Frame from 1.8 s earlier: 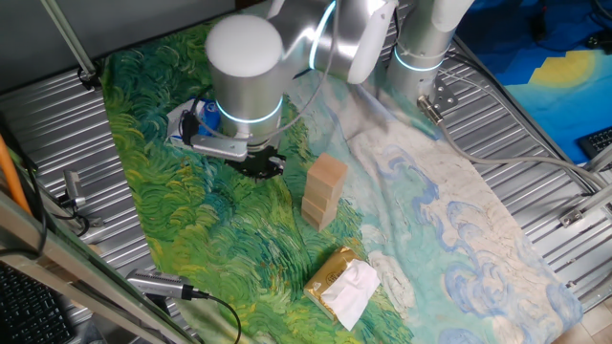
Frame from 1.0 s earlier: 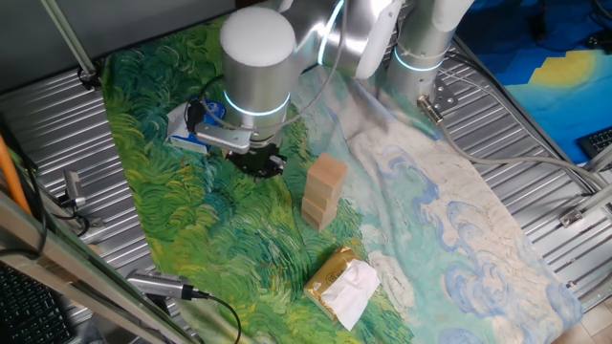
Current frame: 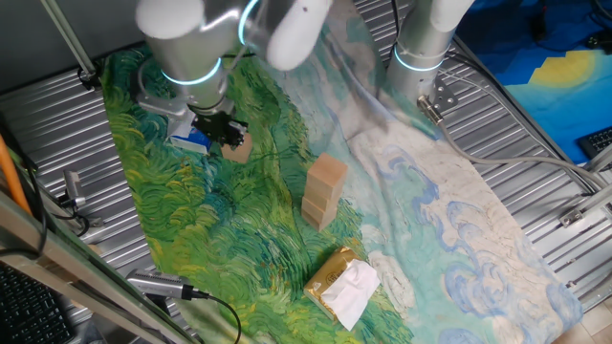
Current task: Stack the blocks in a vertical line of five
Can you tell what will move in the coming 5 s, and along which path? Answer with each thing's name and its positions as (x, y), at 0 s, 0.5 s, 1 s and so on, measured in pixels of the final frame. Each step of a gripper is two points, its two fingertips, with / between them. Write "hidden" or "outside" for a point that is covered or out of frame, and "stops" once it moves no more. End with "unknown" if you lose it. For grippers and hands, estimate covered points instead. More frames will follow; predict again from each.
gripper: (232, 146)/(226, 144) (238, 143)/(219, 136) (239, 145)/(218, 138) (239, 144)/(218, 137) (239, 144)/(218, 138) (243, 146)/(214, 134) (242, 145)/(214, 135) (239, 145)/(217, 137) (244, 145)/(215, 136) (249, 143)/(220, 134) (249, 144)/(220, 136)

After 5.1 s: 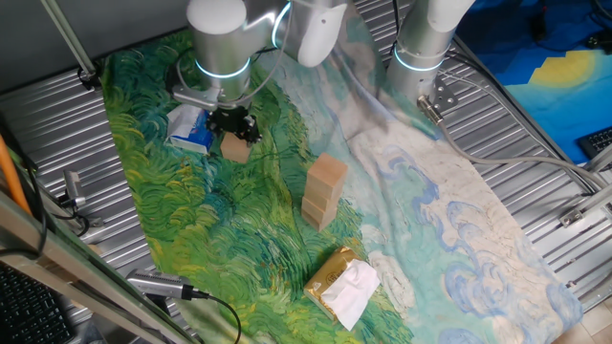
wooden block: (236, 146) (234, 146) (232, 146) (232, 146) (249, 156) (267, 156) (270, 156) (270, 156) (270, 156) (270, 154) (270, 144)
gripper: (249, 144)/(221, 136) (248, 147)/(220, 138) (245, 147)/(224, 140) (244, 147)/(224, 140) (255, 153)/(233, 146) (282, 155)/(258, 147) stops

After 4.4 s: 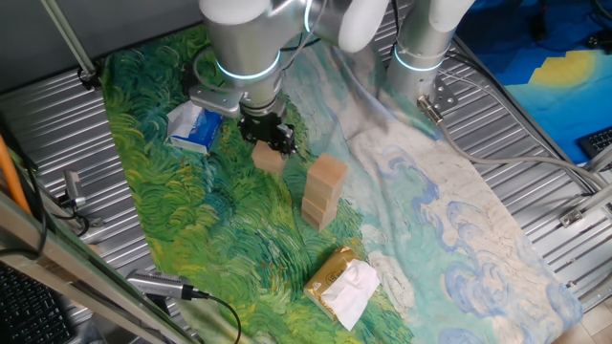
wooden block: (270, 156) (270, 146) (270, 136) (270, 126) (276, 125) (287, 129) (303, 136) (314, 144) stops
gripper: (283, 155)/(260, 147) (284, 154)/(261, 146) (281, 143)/(257, 136) (284, 123)/(258, 117) (292, 120)/(265, 111) (303, 127)/(277, 116) (320, 135)/(294, 122) (331, 145)/(306, 130) stops

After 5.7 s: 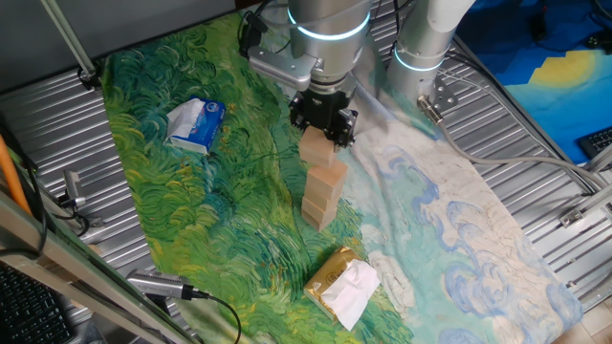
wooden block: (318, 146) (322, 150) (327, 154) (329, 156) (327, 158) stops
gripper: (335, 147)/(309, 135) (344, 152)/(318, 139) (347, 158)/(321, 144) (345, 158)/(320, 144) (342, 160)/(318, 145) stops

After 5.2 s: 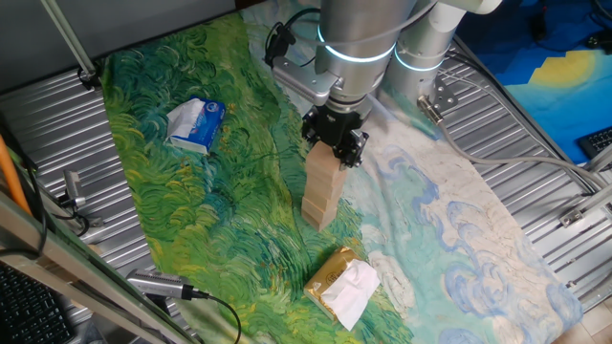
gripper: (341, 165)/(317, 149) (342, 165)/(317, 149) (342, 164)/(318, 149) (342, 164)/(318, 149) (342, 164)/(318, 149) (342, 164)/(318, 149) (342, 164)/(318, 149) (345, 163)/(317, 146) (353, 165)/(311, 139) (359, 158)/(315, 132) (348, 148)/(308, 125)

